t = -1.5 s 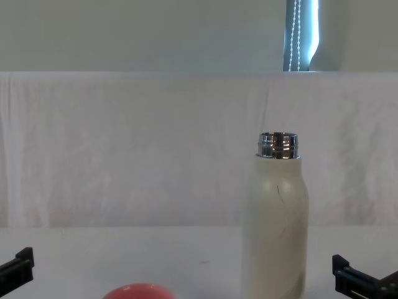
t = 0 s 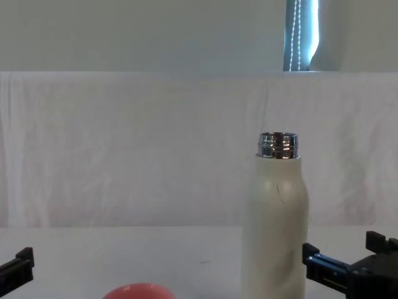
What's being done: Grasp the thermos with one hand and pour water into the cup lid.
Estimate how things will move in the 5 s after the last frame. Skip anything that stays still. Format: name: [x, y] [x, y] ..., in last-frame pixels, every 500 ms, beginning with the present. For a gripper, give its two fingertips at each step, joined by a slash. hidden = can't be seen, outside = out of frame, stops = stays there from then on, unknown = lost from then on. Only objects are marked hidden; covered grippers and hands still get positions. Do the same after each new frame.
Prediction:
cream thermos bottle: [275, 224] [275, 224] [274, 223] [271, 222] [268, 223] [264, 223] [261, 223] [257, 223] [255, 223] [256, 221] [266, 207]
robot's right gripper: [305, 240]/[366, 232] [285, 239]/[345, 230] [269, 238]/[327, 229] [259, 234]/[316, 225] [249, 235]/[306, 227] [240, 236]/[296, 228] [231, 238]/[286, 231] [224, 239]/[278, 232] [220, 241]/[274, 233] [222, 239]/[274, 232] [231, 212]/[284, 205]

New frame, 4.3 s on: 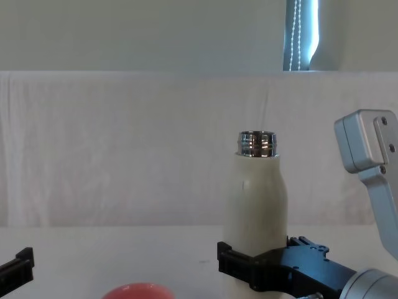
cream thermos bottle: [256, 223] [261, 213] [273, 204] [282, 204] [282, 204] [282, 204] [282, 204] [289, 207] [291, 210] [285, 213] [276, 217]
robot's right gripper: [221, 241]/[273, 234] [226, 223]/[278, 215] [237, 208]/[289, 200] [248, 212]/[300, 204] [247, 211]/[299, 202] [246, 210]/[299, 202] [246, 210]/[299, 202] [256, 214]/[309, 202] [254, 234]/[306, 208] [251, 232]/[300, 193] [254, 242]/[294, 189]

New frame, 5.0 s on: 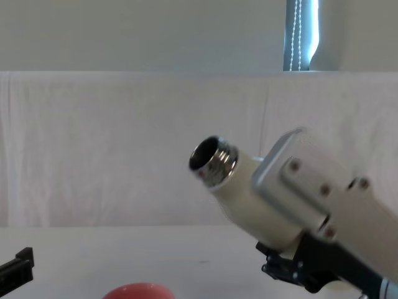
cream thermos bottle: [276, 217] [277, 232] [274, 238] [271, 244] [268, 247] [266, 247] [264, 246] stops
robot's right gripper: [254, 242]/[294, 189] [256, 257]/[284, 197] [255, 269]/[276, 206] [254, 274]/[269, 210] [253, 277]/[265, 213] [252, 274]/[262, 211] [252, 274]/[259, 211] stops

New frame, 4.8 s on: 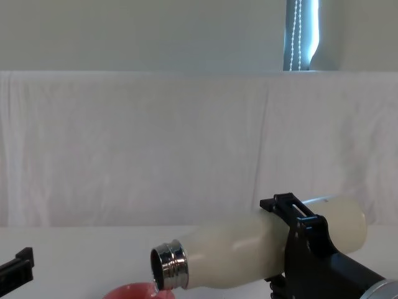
cream thermos bottle: [263, 245] [261, 250] [261, 250] [262, 241] [268, 227] [277, 219] [281, 218] [270, 217] [258, 218] [250, 219] [245, 219]
robot's right gripper: [253, 273]/[257, 211] [252, 278]/[258, 215] [246, 281]/[262, 217] [242, 268]/[277, 211] [239, 257]/[287, 214] [244, 248]/[297, 222] [249, 238]/[302, 227] [239, 230]/[290, 224] [221, 222]/[270, 216] [217, 225]/[265, 218] [214, 229]/[262, 223]

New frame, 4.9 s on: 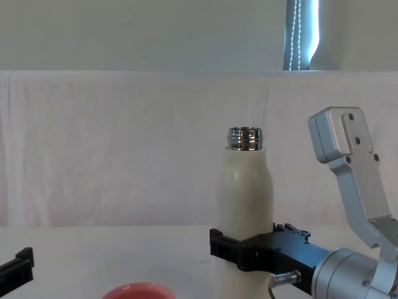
robot's right gripper: [214, 229]/[262, 222] [213, 233]/[263, 226] [218, 234]/[269, 226] [234, 235]/[286, 226] [250, 245]/[305, 233] [267, 257]/[326, 242] [279, 264]/[339, 250] [283, 257]/[343, 244] [290, 259]/[350, 245] [293, 262]/[352, 249] [292, 263]/[352, 249]

